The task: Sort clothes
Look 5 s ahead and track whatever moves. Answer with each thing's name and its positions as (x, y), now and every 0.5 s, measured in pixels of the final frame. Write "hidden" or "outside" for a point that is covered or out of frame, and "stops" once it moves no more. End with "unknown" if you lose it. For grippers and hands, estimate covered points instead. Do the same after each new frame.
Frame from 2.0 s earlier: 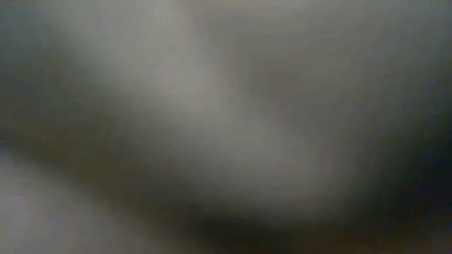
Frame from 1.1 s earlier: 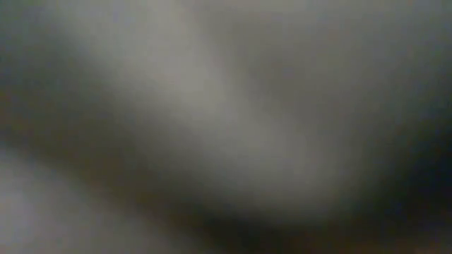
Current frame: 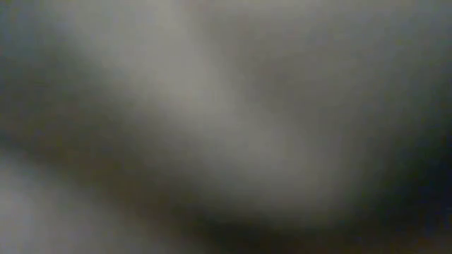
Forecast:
light grey cloth: (218, 122) (220, 122) (225, 130) (225, 128) (226, 126) (226, 124) (226, 123) (227, 121) (227, 120) (227, 120) (220, 128)

